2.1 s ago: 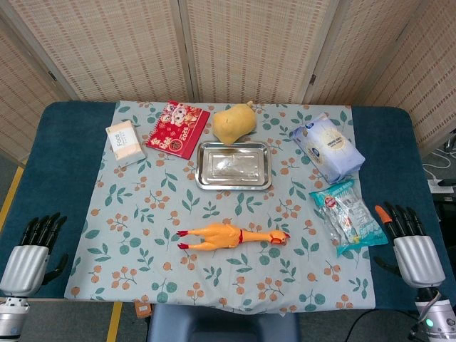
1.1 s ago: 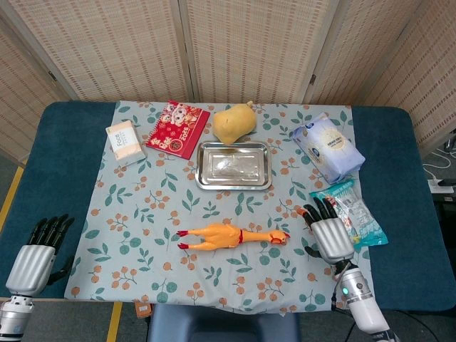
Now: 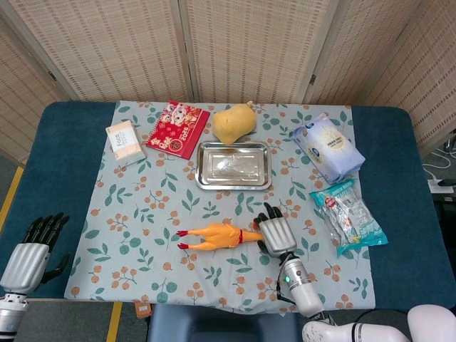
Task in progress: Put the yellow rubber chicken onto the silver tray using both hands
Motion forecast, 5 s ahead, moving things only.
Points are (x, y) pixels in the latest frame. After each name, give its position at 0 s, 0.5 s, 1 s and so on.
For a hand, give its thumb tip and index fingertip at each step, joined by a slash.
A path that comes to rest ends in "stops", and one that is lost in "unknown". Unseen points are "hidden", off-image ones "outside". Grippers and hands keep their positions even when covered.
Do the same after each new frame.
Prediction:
yellow rubber chicken: (229, 237) (229, 236) (226, 230) (218, 225) (206, 223) (191, 221) (186, 217) (186, 215) (184, 214) (183, 214) (184, 219)
left robot hand: (68, 254)/(69, 217) (65, 253)/(66, 215) (65, 254)/(66, 216) (69, 254)/(71, 217) (116, 253)/(126, 217) (160, 249)/(174, 213) (180, 237)/(192, 200) (184, 230)/(195, 194) (182, 226)/(191, 197) (181, 221)/(188, 201) (183, 231)/(192, 203)
right robot hand: (259, 242)/(254, 222) (256, 240)/(250, 224) (252, 239)/(249, 225) (247, 233)/(245, 219) (239, 229)/(235, 216) (224, 227)/(220, 214) (214, 226)/(211, 212) (211, 224)/(208, 211) (212, 223)/(209, 210) (214, 221)/(212, 209) (217, 220)/(215, 208)

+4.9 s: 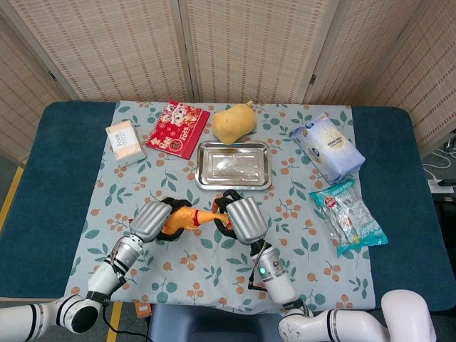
yellow rubber chicken: (183, 219) (186, 219) (185, 213) (186, 213) (187, 216) (193, 222) (202, 208) (220, 187) (240, 165) stops
silver tray: (234, 166) (234, 166) (234, 166) (234, 166) (234, 166) (234, 166) (234, 166) (234, 166) (234, 166) (222, 168) (219, 168)
left robot hand: (182, 229)/(192, 204) (183, 238)/(195, 199) (184, 223)/(191, 201) (186, 221)/(192, 202) (187, 224)/(193, 185) (189, 237)/(196, 193) (182, 230)/(185, 186) (156, 209)/(154, 165) (150, 211)/(149, 168) (152, 210)/(150, 170) (152, 212)/(152, 171)
right robot hand: (217, 220)/(214, 208) (217, 218)/(215, 207) (217, 217)/(215, 207) (218, 217)/(217, 207) (219, 217)/(218, 206) (222, 212)/(221, 202) (233, 208)/(230, 197) (247, 195)/(246, 185) (264, 176)/(264, 166) (260, 173)/(261, 162) (255, 183)/(252, 147)

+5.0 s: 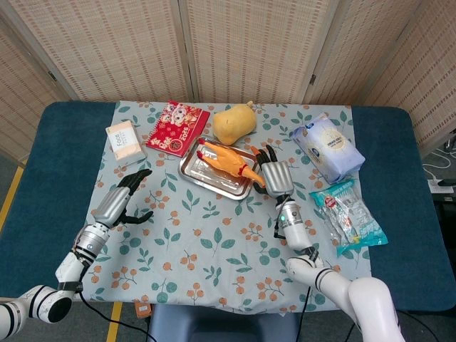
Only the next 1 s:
left robot hand: (152, 212)/(152, 171) (153, 217)/(153, 175) (101, 245)/(102, 204)
right robot hand: (255, 183)/(252, 147) (256, 202)/(250, 155) (322, 227)/(316, 176)

